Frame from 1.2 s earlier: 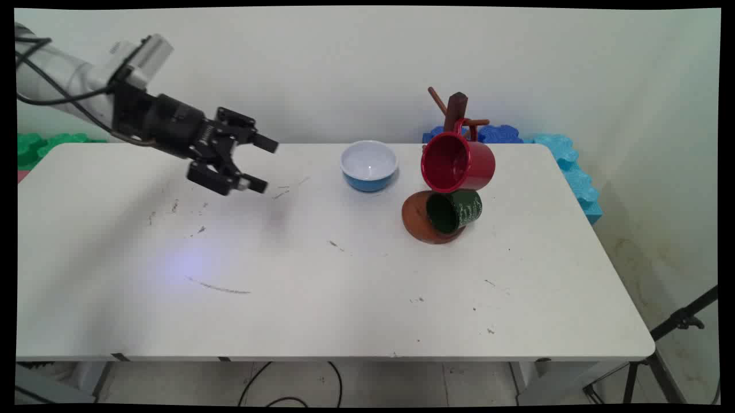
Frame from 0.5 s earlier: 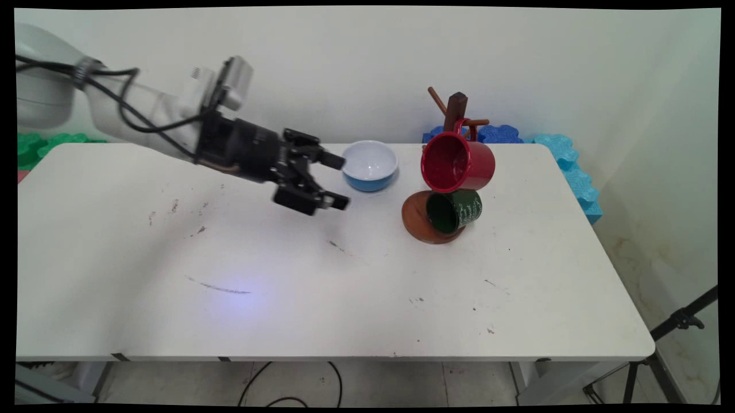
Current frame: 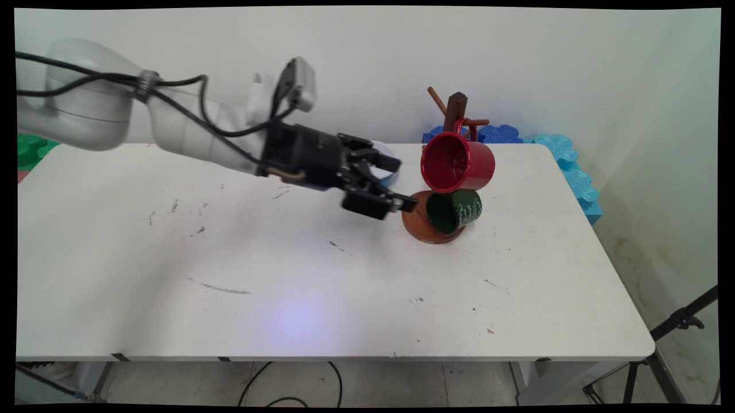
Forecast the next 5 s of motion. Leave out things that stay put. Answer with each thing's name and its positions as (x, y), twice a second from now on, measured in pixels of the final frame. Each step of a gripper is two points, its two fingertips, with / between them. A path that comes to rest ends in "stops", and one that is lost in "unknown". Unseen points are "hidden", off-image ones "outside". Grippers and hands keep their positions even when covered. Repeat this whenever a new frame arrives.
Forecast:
red mug: (458, 161) (458, 161) (458, 161) (458, 161) (458, 161) (458, 162) (457, 164) (461, 158) (468, 150) (466, 150) (439, 153)
robot gripper: (400, 165)/(415, 206) (426, 166)/(444, 204) (452, 166)/(474, 201) (464, 166)/(487, 200) (473, 176)/(485, 192) (475, 183)/(481, 188) (470, 185)/(476, 191) (471, 178)/(477, 184) (476, 171)/(482, 177) (473, 172)/(479, 179) (442, 177)/(447, 184)

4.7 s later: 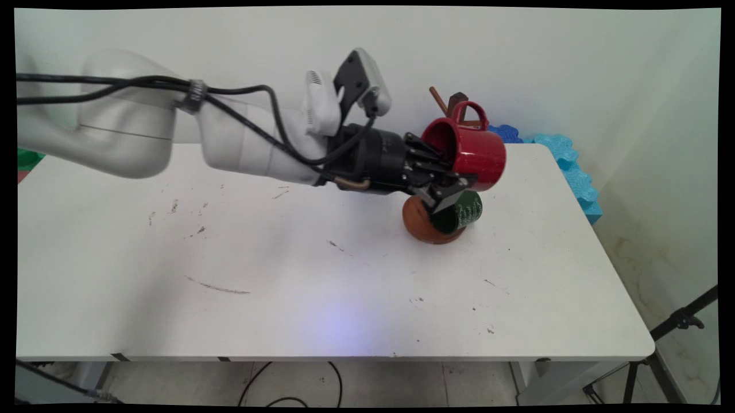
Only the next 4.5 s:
red mug: (464, 150) (426, 155) (388, 159) (349, 162) (310, 159) (279, 158) (281, 166) (282, 175) (296, 188) (305, 196)
robot gripper: (471, 173)/(477, 180) (428, 179)/(433, 186) (386, 184)/(389, 192) (343, 187)/(345, 195) (304, 181)/(303, 188) (273, 177)/(270, 184) (275, 184)/(271, 190) (277, 191)/(272, 197) (293, 202)/(287, 208) (303, 207)/(297, 213)

